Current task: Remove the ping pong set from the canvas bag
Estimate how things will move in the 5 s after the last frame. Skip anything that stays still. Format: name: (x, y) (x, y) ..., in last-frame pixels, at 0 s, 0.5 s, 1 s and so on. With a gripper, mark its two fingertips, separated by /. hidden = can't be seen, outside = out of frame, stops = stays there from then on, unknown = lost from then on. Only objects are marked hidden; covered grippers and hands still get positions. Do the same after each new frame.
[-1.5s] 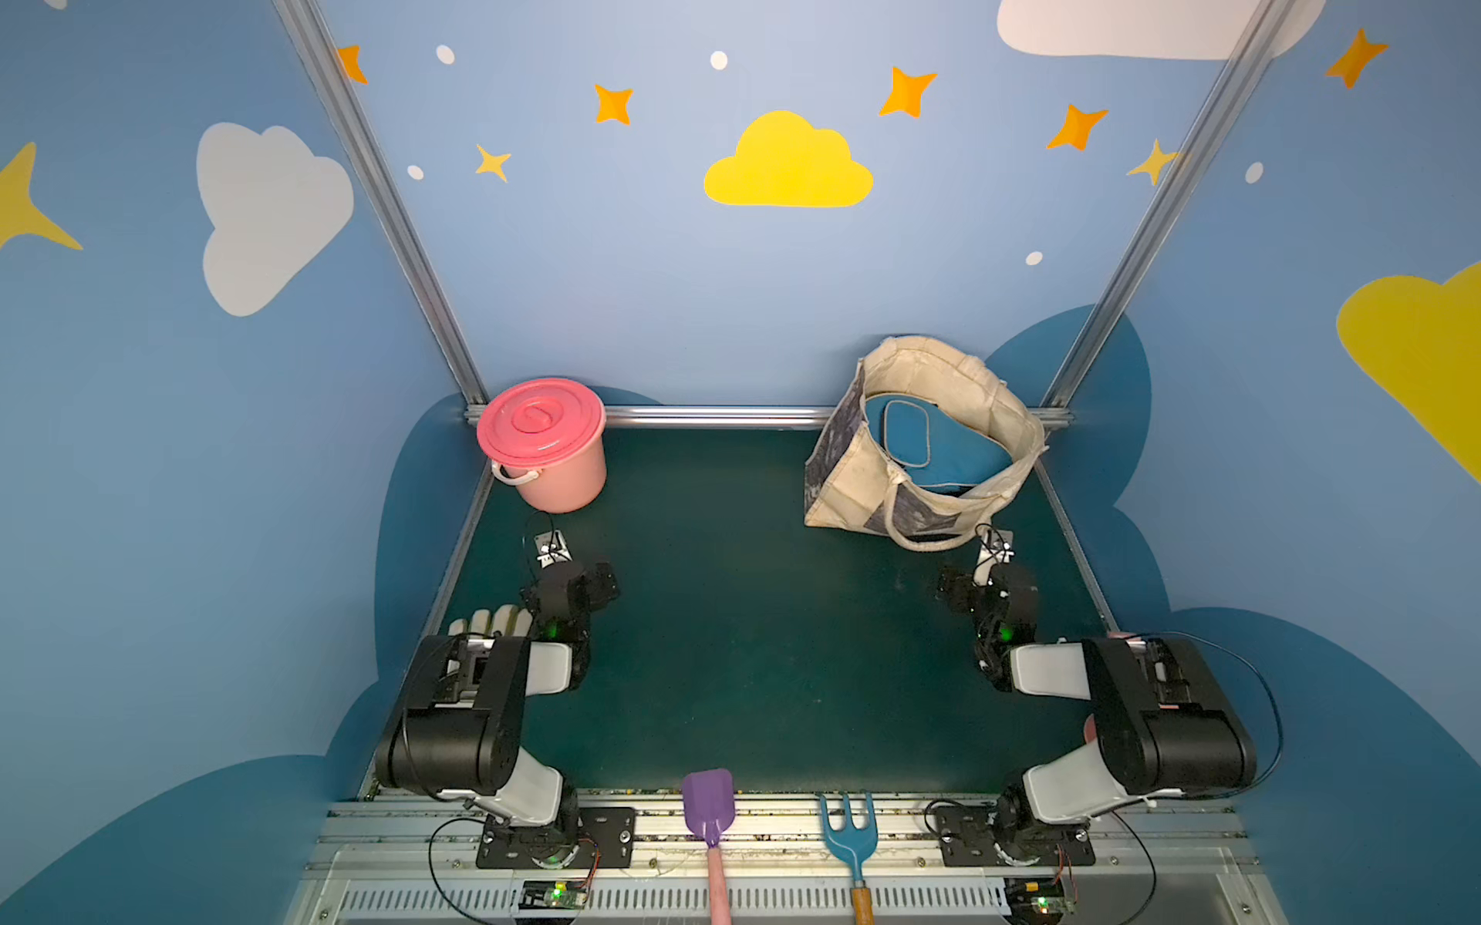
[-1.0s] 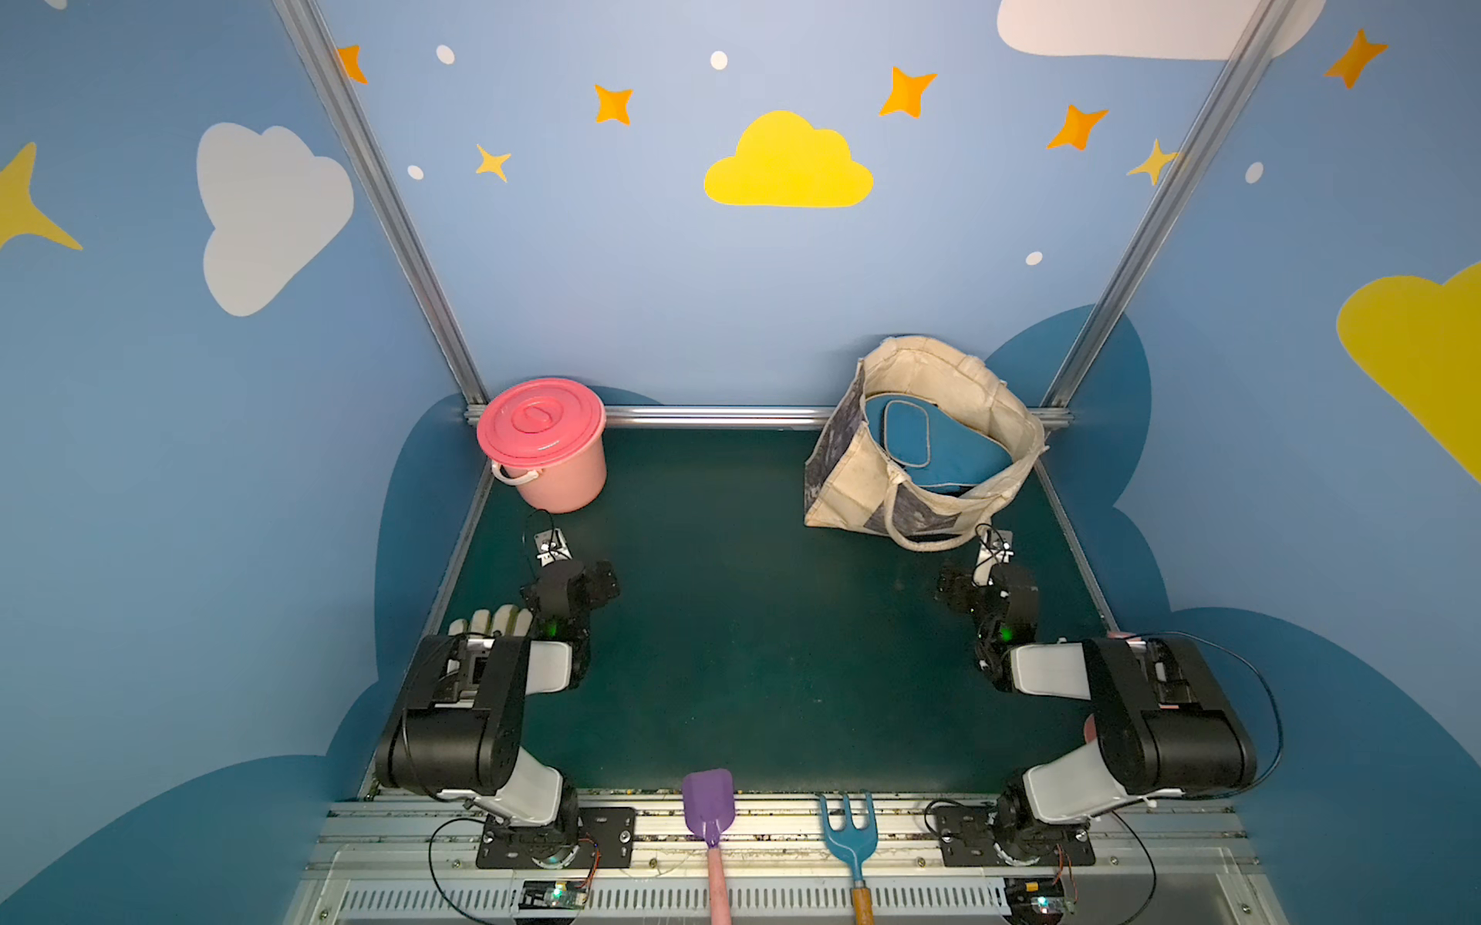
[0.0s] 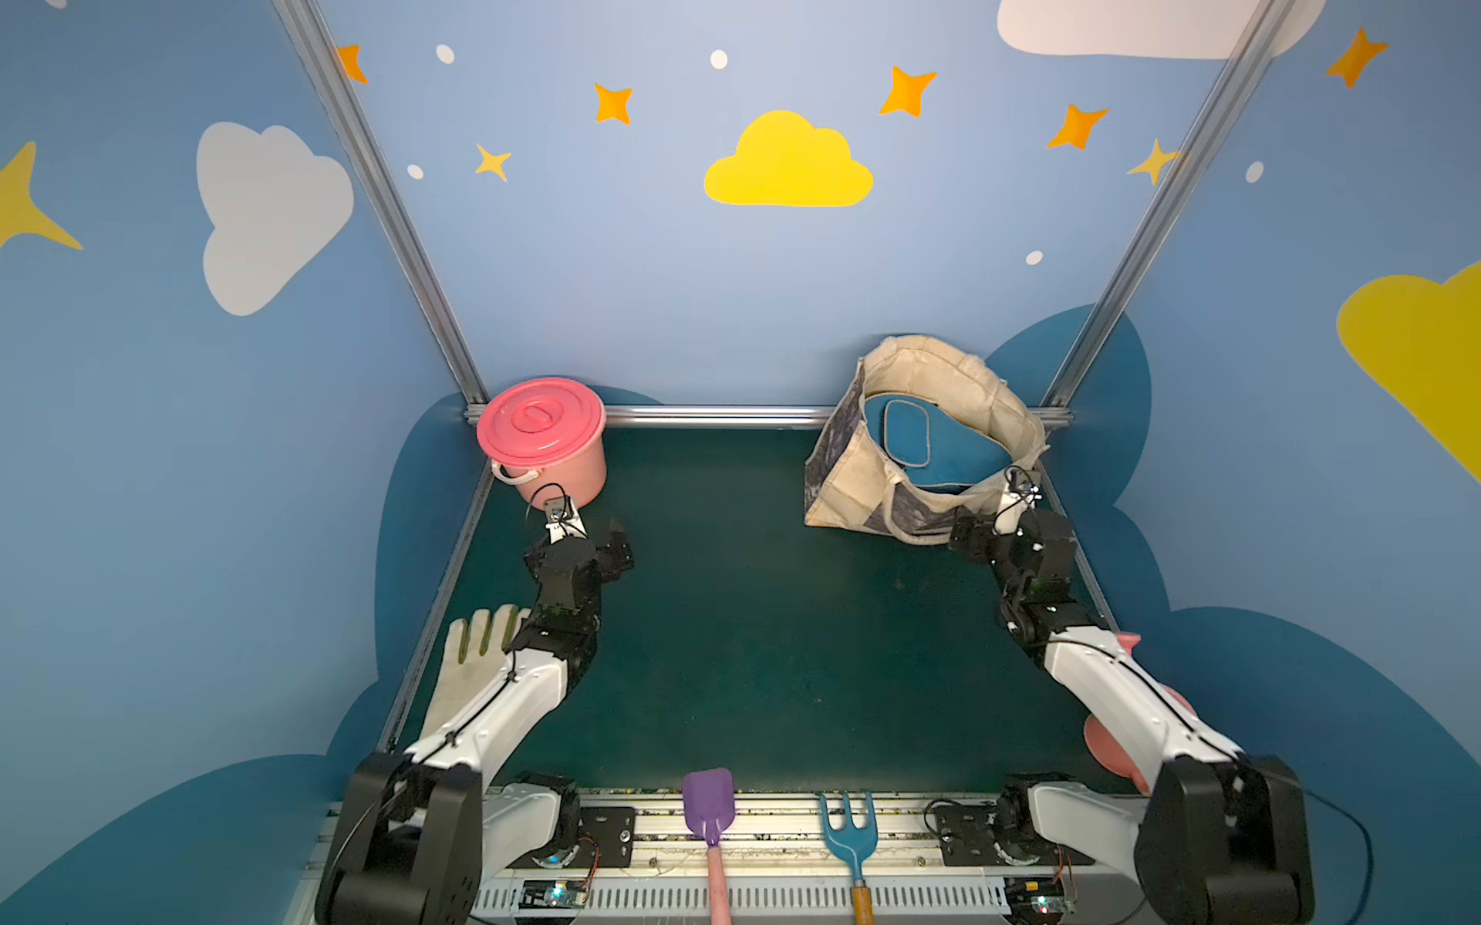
beige canvas bag: (923, 444) (923, 445) (923, 446) (923, 446) (909, 449) (812, 516) (780, 560) stops
blue paddle case: (935, 449) (935, 449) (935, 449) (935, 449) (921, 451) (824, 506) (778, 546) (783, 558) (784, 559) (785, 556) (802, 559)
robot's left gripper: (554, 533)/(614, 524) (658, 412)/(721, 429) (822, 396)/(871, 416) (845, 436)/(886, 450) (841, 459)/(843, 460) (748, 516)/(750, 516) (685, 563)/(704, 569) (637, 471)/(700, 482) (667, 483)/(707, 489) (699, 488)/(700, 489) (727, 443)/(727, 443)
robot's right gripper: (961, 506)/(1019, 512) (1026, 415)/(1091, 427) (1015, 442)/(1069, 456) (1021, 457)/(1040, 462) (996, 461)/(997, 461) (917, 504)/(917, 504) (885, 541)/(885, 541) (889, 542)/(889, 542) (890, 544)/(890, 544) (894, 543)/(895, 543) (883, 527)/(926, 503)

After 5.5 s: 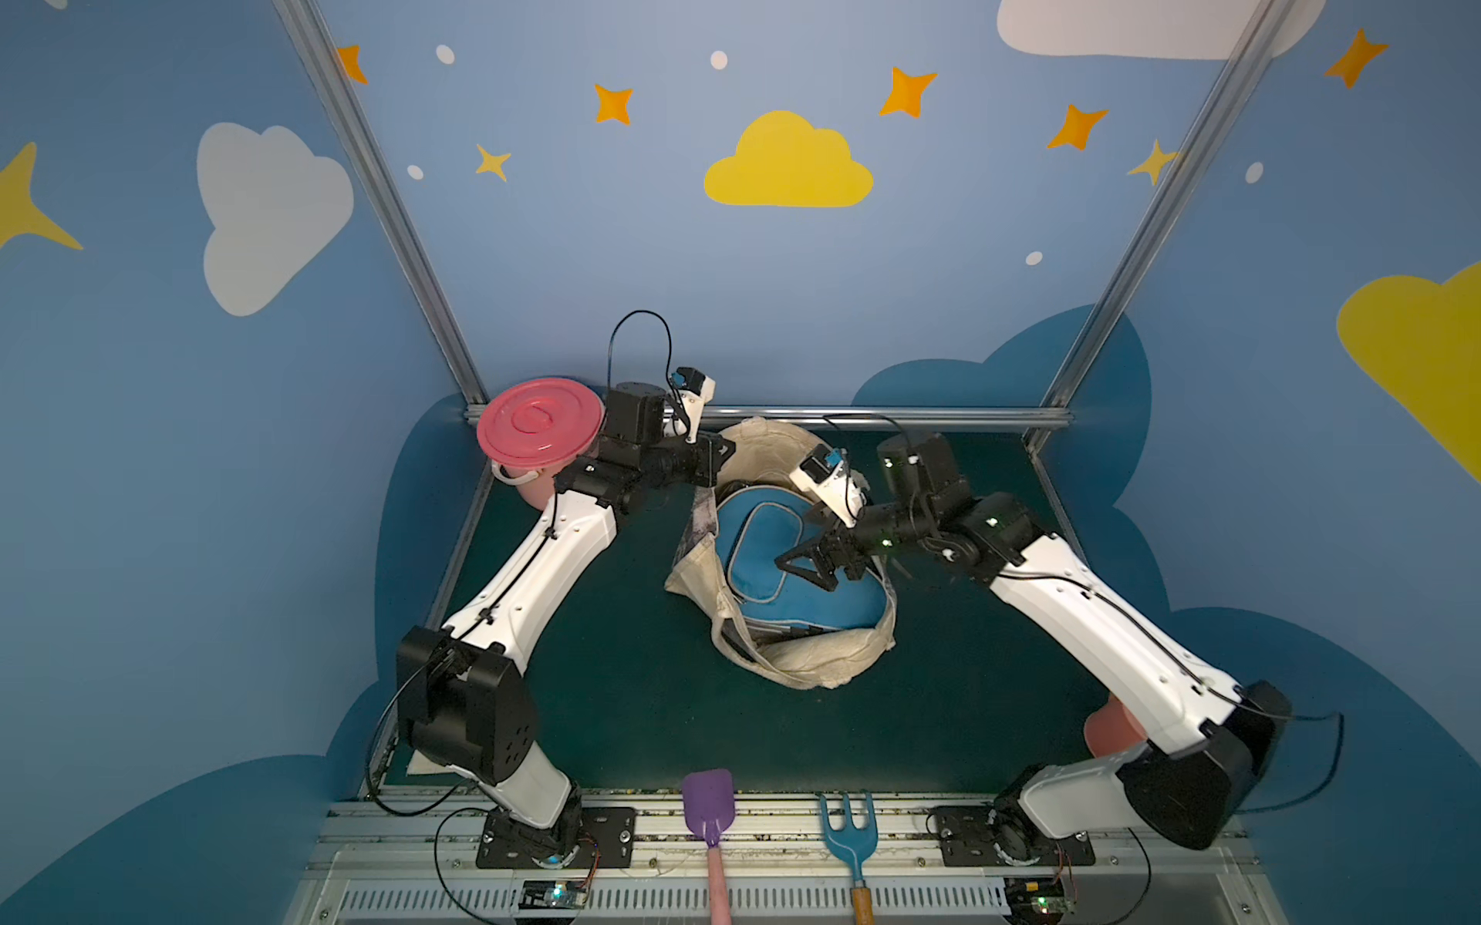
blue paddle case: (801, 560) (796, 562) (796, 564) (796, 573) (796, 578) (802, 565) (816, 526) (841, 495) (916, 429) (1007, 432) (1002, 490)
robot's right gripper: (779, 561)/(804, 520) (802, 539)/(835, 513) (797, 555)/(819, 532) (790, 560)/(810, 539) (798, 559)/(798, 559) (806, 556)/(807, 554) (836, 511)/(837, 510) (847, 486)/(849, 485) (923, 419)/(925, 417) (1029, 425)/(1032, 425) (1025, 503)/(1028, 504)

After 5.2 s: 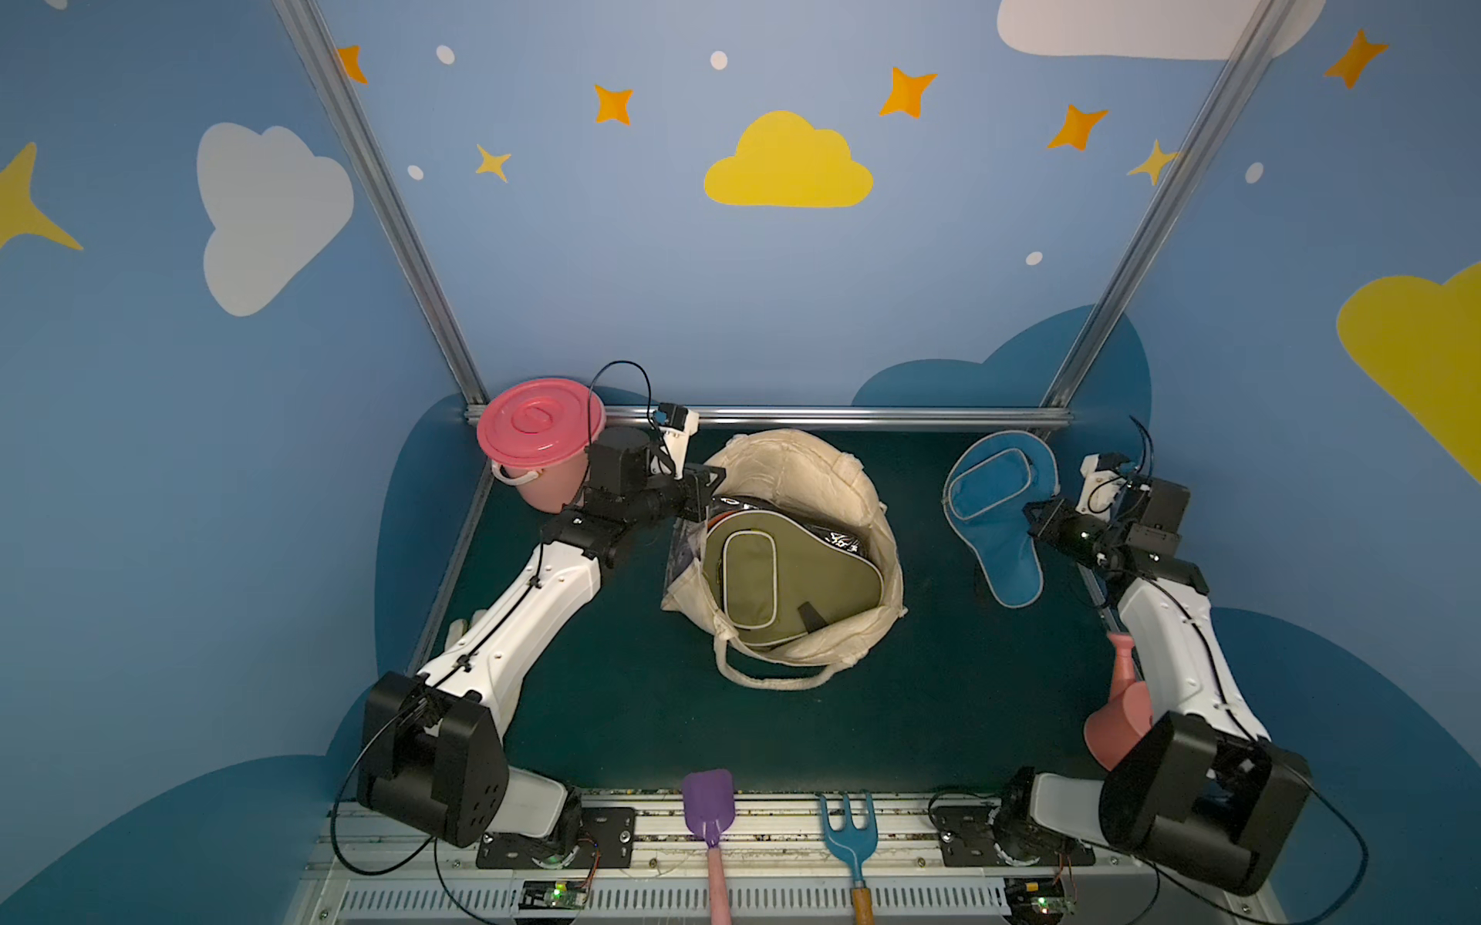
robot's right gripper: (1027, 506)/(1029, 507) (1026, 482)/(1027, 484) (1026, 480)/(1027, 481) (1020, 482)/(1021, 483) (1021, 471)/(1022, 472) (1021, 488)/(1031, 496) (1013, 480)/(1043, 502) (971, 485)/(1011, 499) (911, 478)/(956, 464) (835, 550)/(867, 505) (778, 615)/(800, 572)

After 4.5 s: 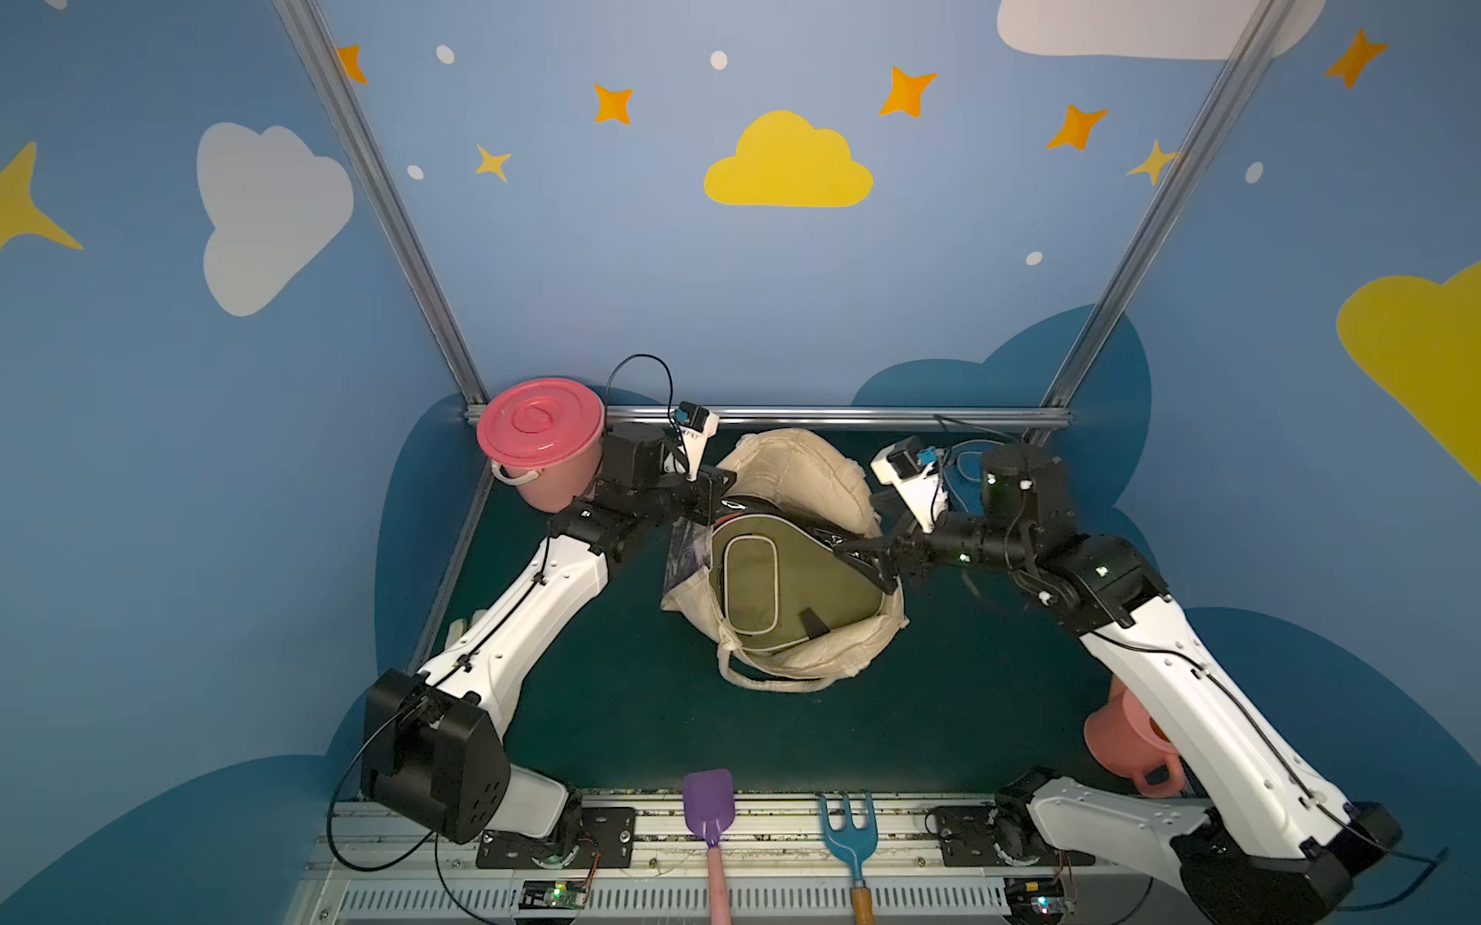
olive green paddle case: (794, 583) (794, 584) (794, 585) (795, 585) (797, 588) (801, 579) (807, 561) (817, 542) (853, 493) (960, 458) (1036, 534)
robot's right gripper: (835, 550)/(867, 505) (778, 615)/(800, 572) (778, 578)/(810, 543) (781, 575)/(812, 545) (790, 570)/(801, 558) (803, 561)/(803, 561) (826, 533)/(827, 533) (826, 532)/(826, 532) (872, 483)/(873, 482) (1007, 436)/(1008, 436) (1079, 537)/(1080, 537)

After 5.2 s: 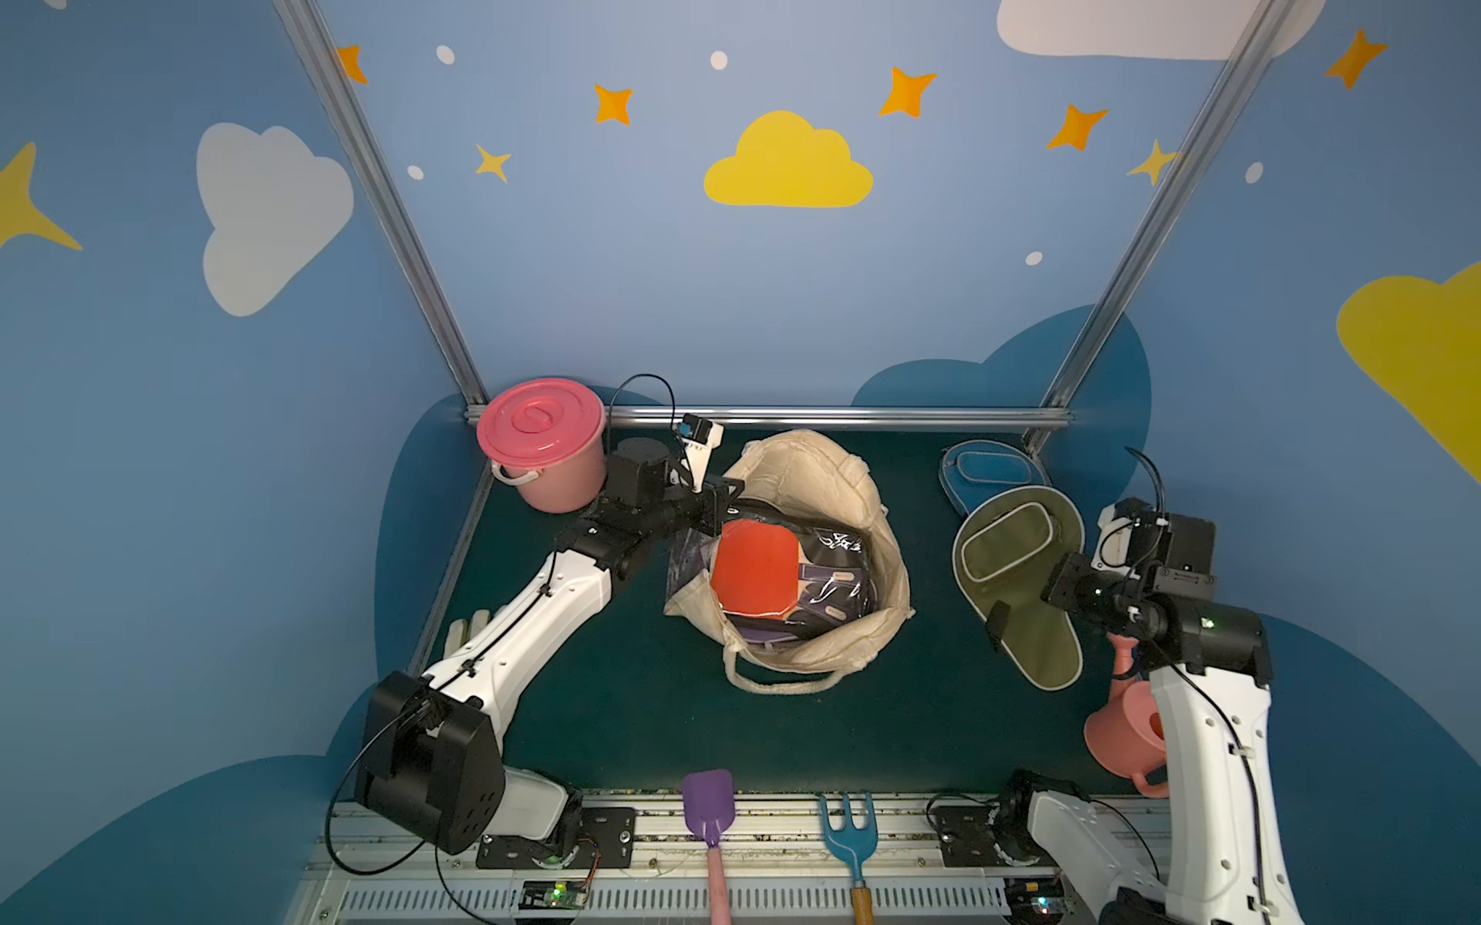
olive green paddle case: (1018, 583) (1007, 616) (1008, 637) (1018, 644) stops
robot's left gripper: (744, 484)/(744, 484) (739, 481)/(739, 481) (738, 482)/(738, 482) (738, 482)/(738, 482) (738, 482)/(738, 482) (738, 482)/(738, 482) (738, 482)/(738, 482) (734, 478)/(734, 478) (732, 467)/(733, 467) (724, 460)/(724, 460) (731, 474)/(731, 474)
robot's right gripper: (1054, 576)/(1055, 576) (1036, 608)/(1037, 609) (1050, 634)/(1051, 634) (1060, 650)/(1061, 650) (1071, 647)/(1072, 647) (1073, 642)/(1083, 647) (1063, 622)/(1084, 631) (1014, 544)/(1077, 558) (878, 488)/(928, 457) (763, 549)/(780, 497) (761, 555)/(777, 512)

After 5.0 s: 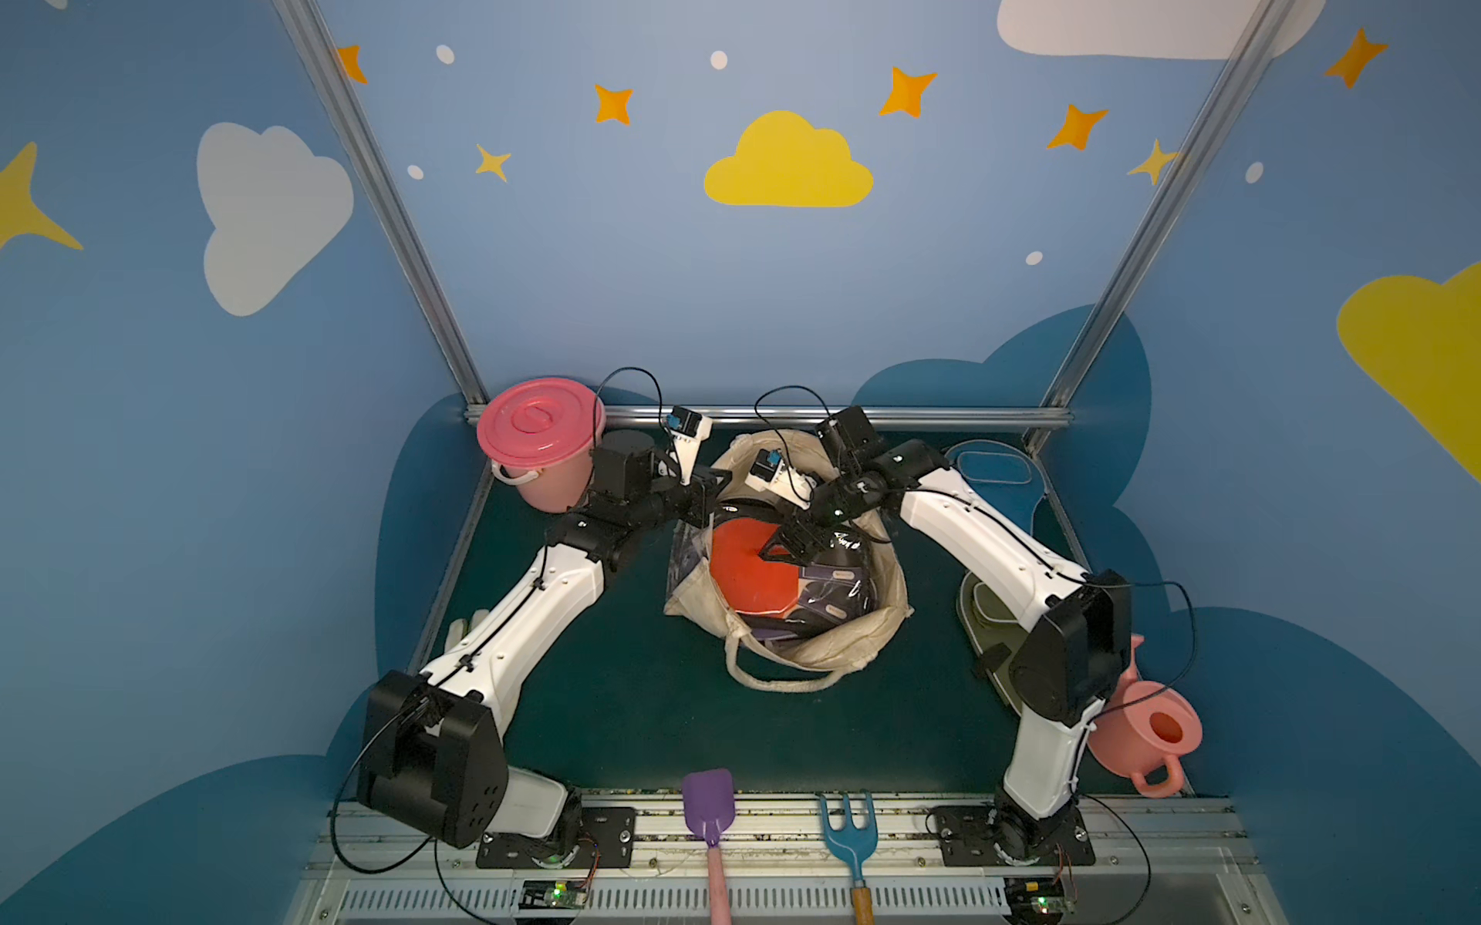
red ping pong paddles in clear pouch: (791, 569) (791, 567) (794, 567) (795, 571) (796, 576) (798, 569) (800, 555) (803, 536) (836, 465) (909, 405) (971, 427)
robot's right gripper: (761, 555)/(777, 512) (757, 549)/(771, 510) (761, 547)/(769, 517) (768, 536)/(769, 529) (770, 531)/(770, 531) (779, 525)/(779, 525) (800, 514)/(800, 514) (809, 497)/(809, 496) (846, 428)/(846, 428) (922, 362)/(922, 361) (1027, 374)/(1028, 374)

